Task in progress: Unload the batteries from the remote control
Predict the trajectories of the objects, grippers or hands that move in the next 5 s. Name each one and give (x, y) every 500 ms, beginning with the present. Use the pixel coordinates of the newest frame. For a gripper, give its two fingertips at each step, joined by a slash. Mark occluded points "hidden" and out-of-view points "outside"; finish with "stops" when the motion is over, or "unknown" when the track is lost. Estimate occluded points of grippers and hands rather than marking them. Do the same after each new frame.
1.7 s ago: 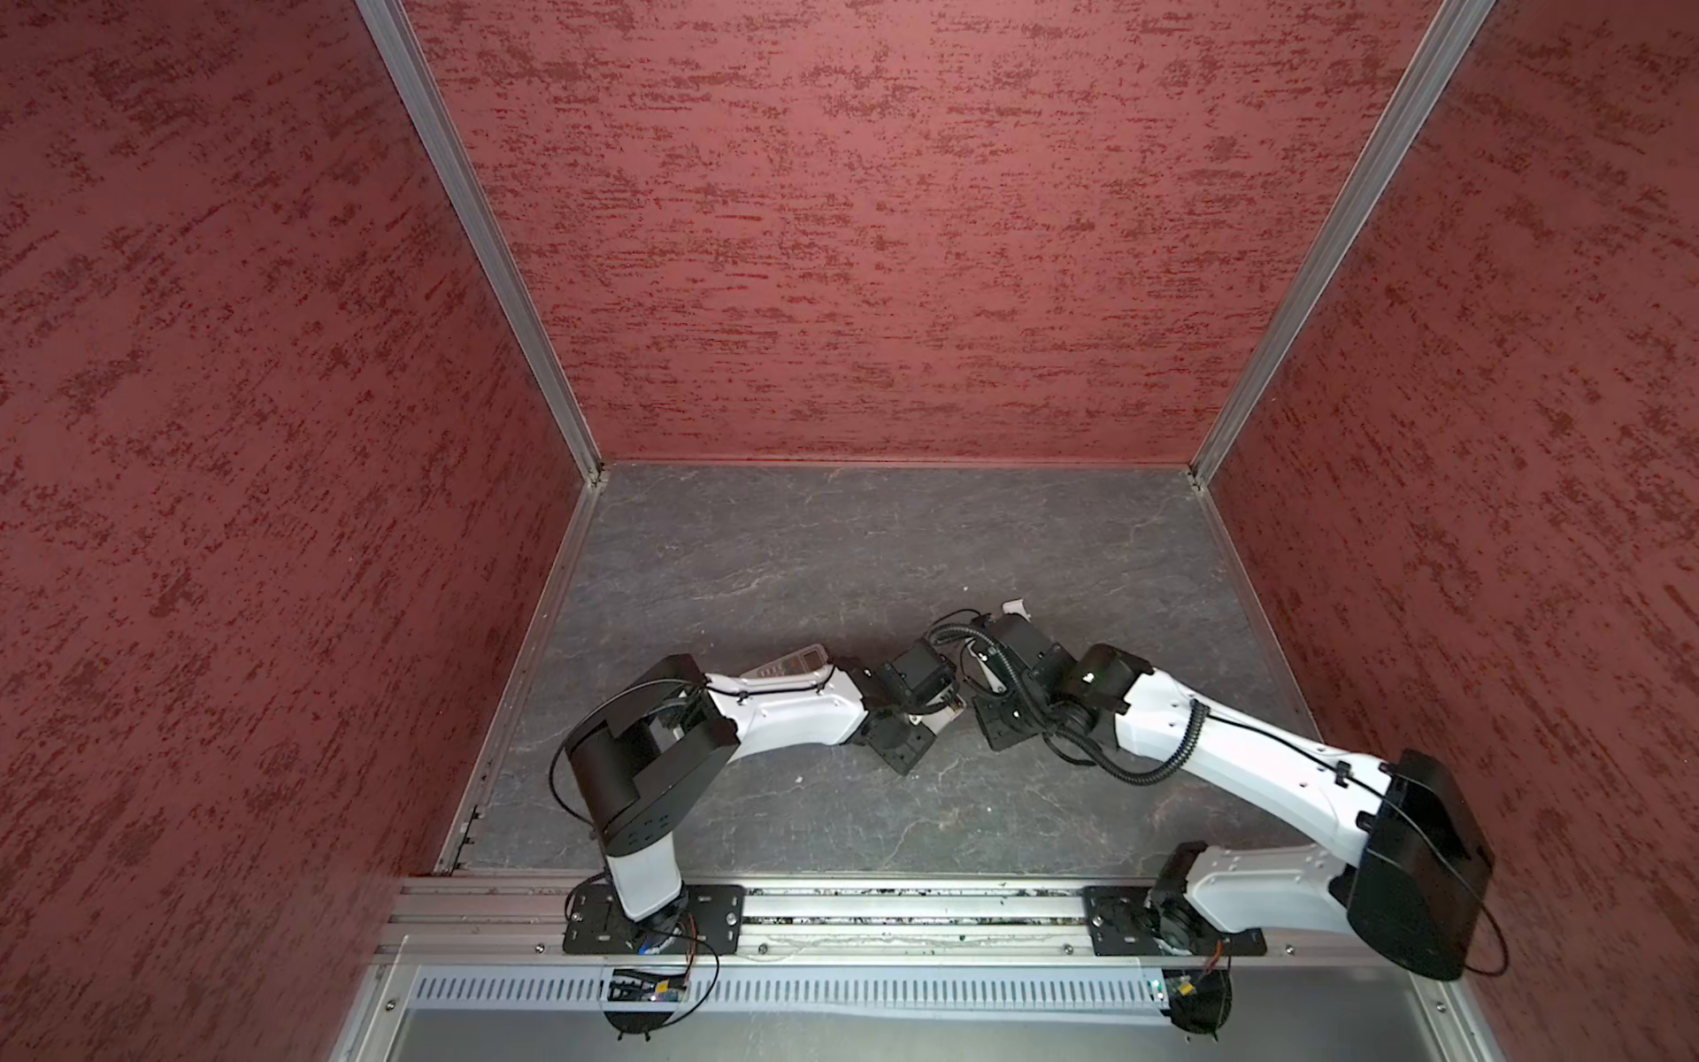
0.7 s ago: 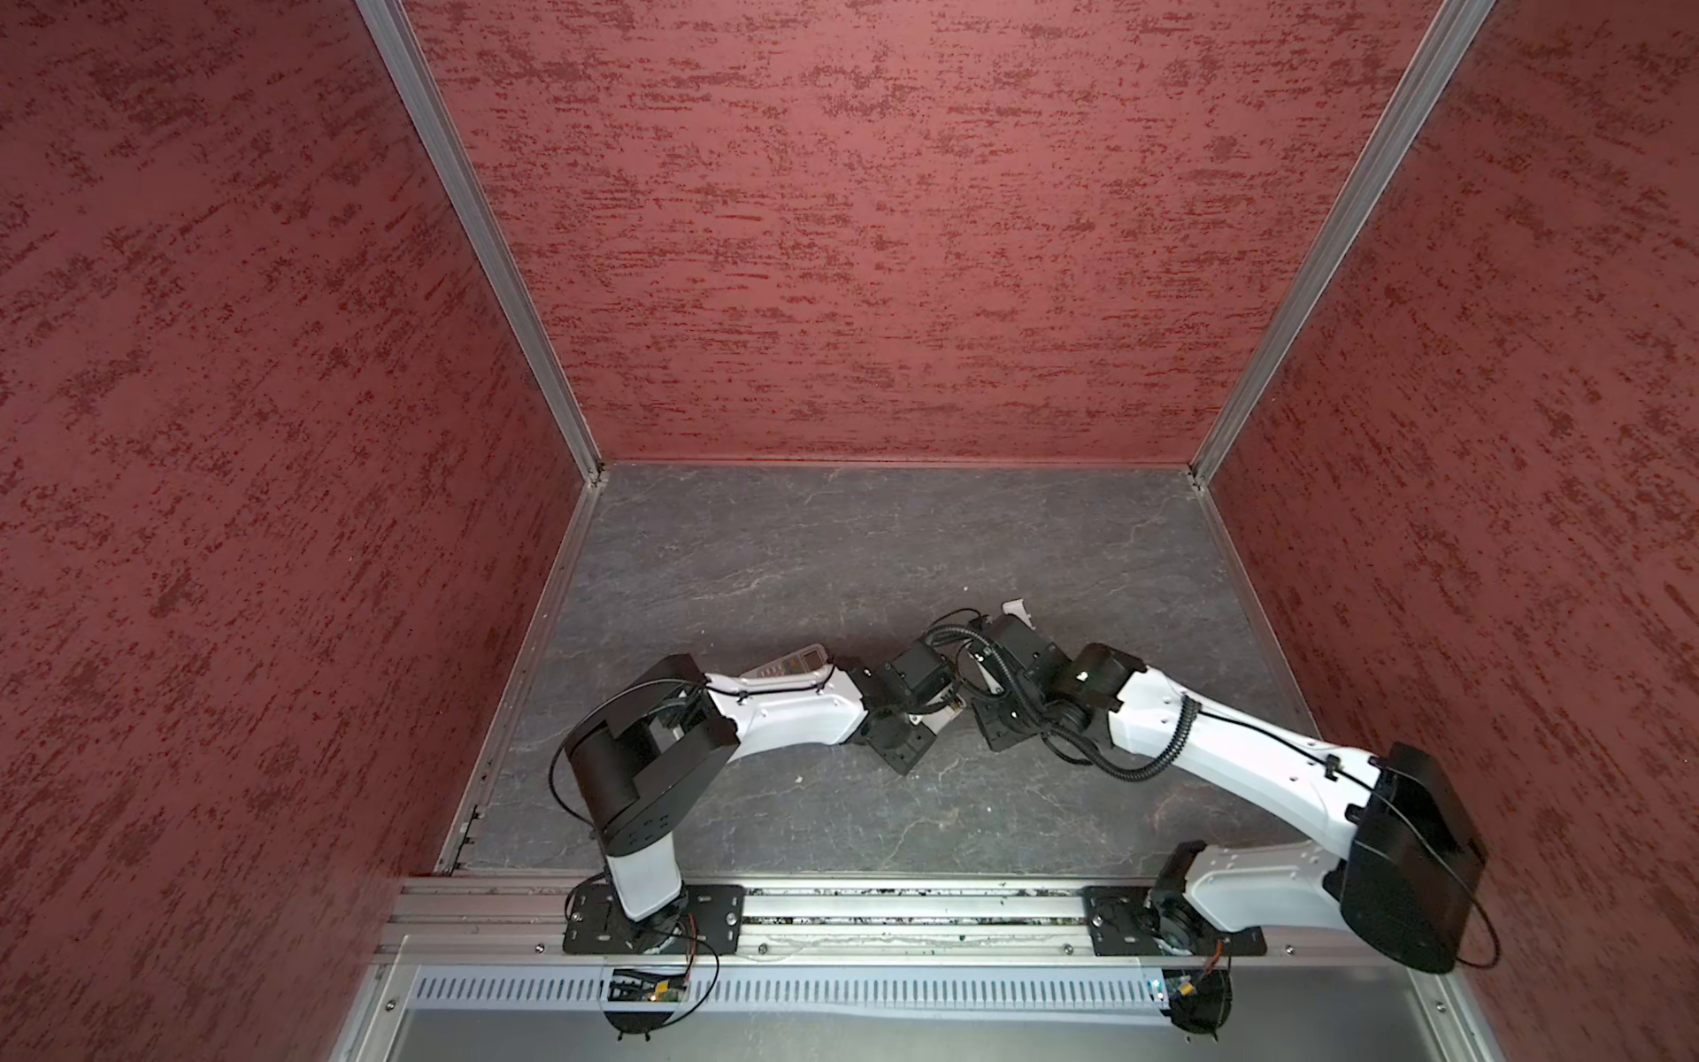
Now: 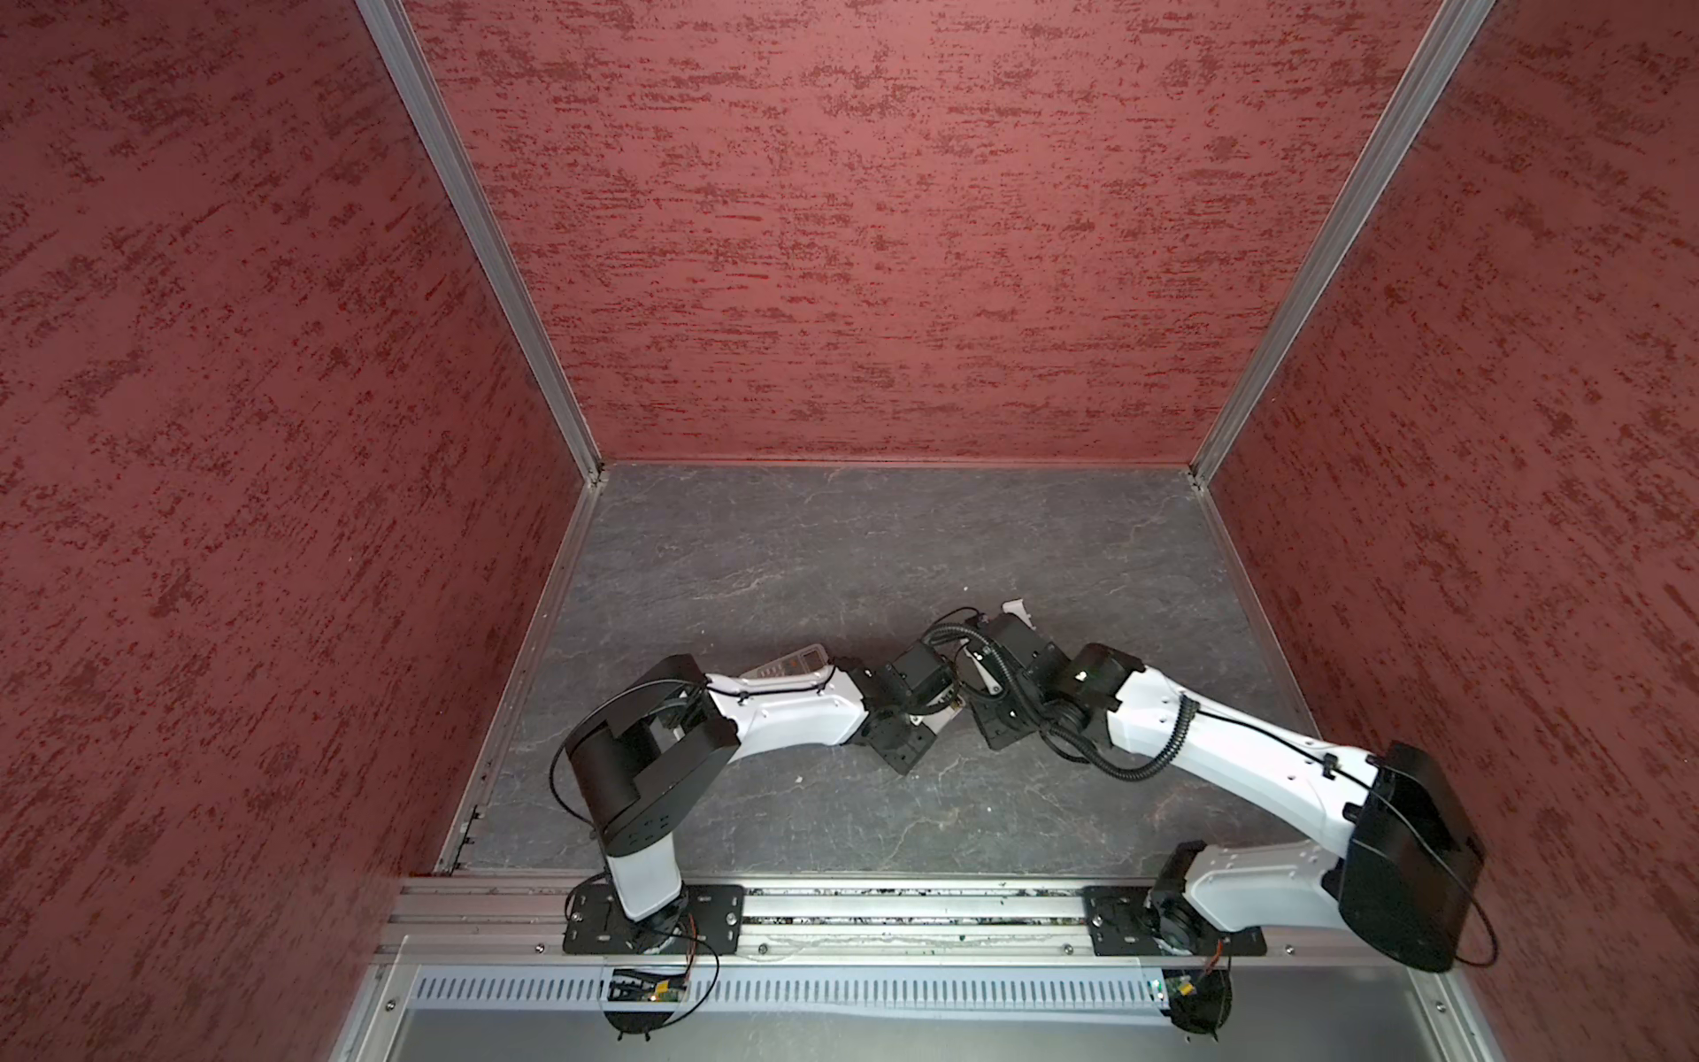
robot's left gripper: (893, 729)/(918, 755) (893, 729)/(919, 755) (893, 730)/(919, 755) (896, 730)/(921, 756) (875, 717)/(913, 741) (909, 659)/(939, 645) (929, 615)/(949, 590) (945, 594)/(958, 575) (950, 584)/(955, 575) (951, 573)/(955, 566) (934, 553)/(938, 546)
robot's right gripper: (982, 714)/(996, 707) (979, 709)/(994, 700) (978, 705)/(992, 697) (977, 702)/(992, 694) (980, 697)/(995, 689) (963, 646)/(978, 638) (947, 610)/(963, 603) (943, 606)/(959, 598) (940, 599)/(956, 592) (939, 592)/(958, 585) (957, 581)/(987, 575)

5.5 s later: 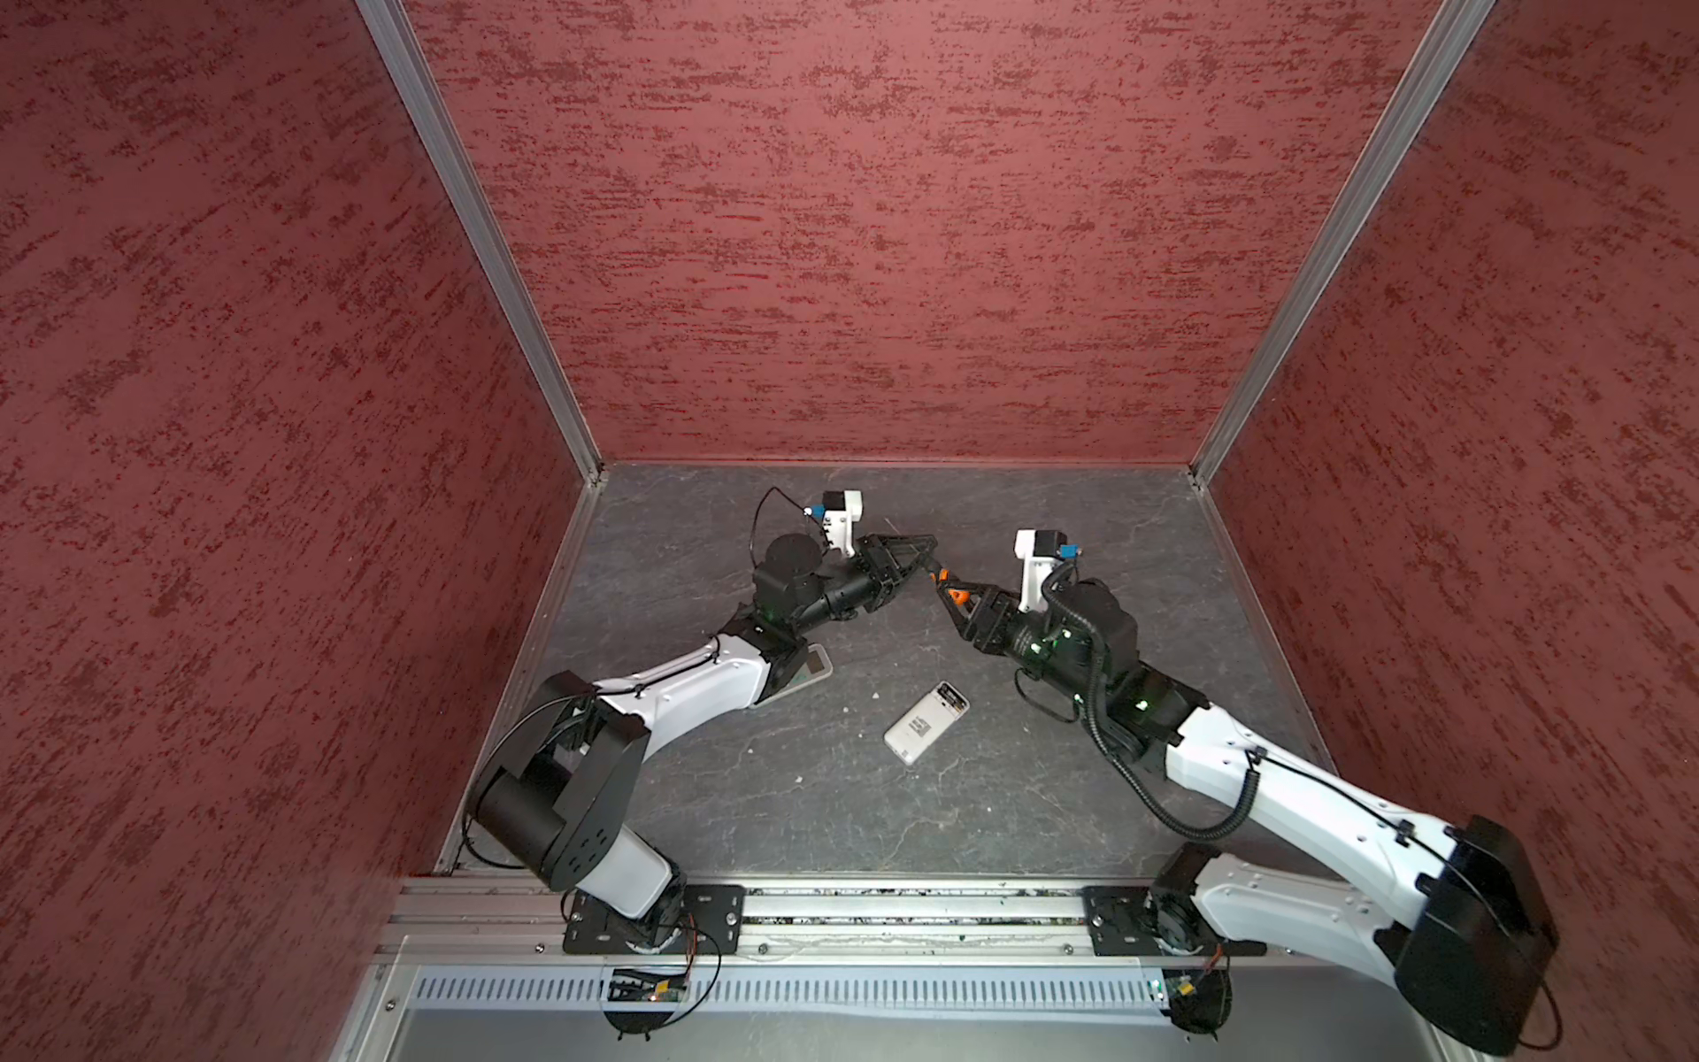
orange and black screwdriver: (950, 587) (957, 594) (964, 602) (977, 615) (1004, 656) (1012, 700) (1003, 706) stops
robot's left gripper: (931, 546)/(934, 541) (940, 551)/(943, 545) (935, 554)/(943, 544) (869, 595)/(903, 580) (866, 733)/(923, 742) (884, 729)/(936, 755) stops
robot's right gripper: (942, 583)/(961, 589) (936, 575)/(943, 577) (941, 579)/(949, 581) (972, 613)/(983, 613) (1018, 675)/(1031, 672) (1021, 706)/(1035, 702) (1011, 712)/(1023, 708) (1003, 717)/(1015, 713) stops

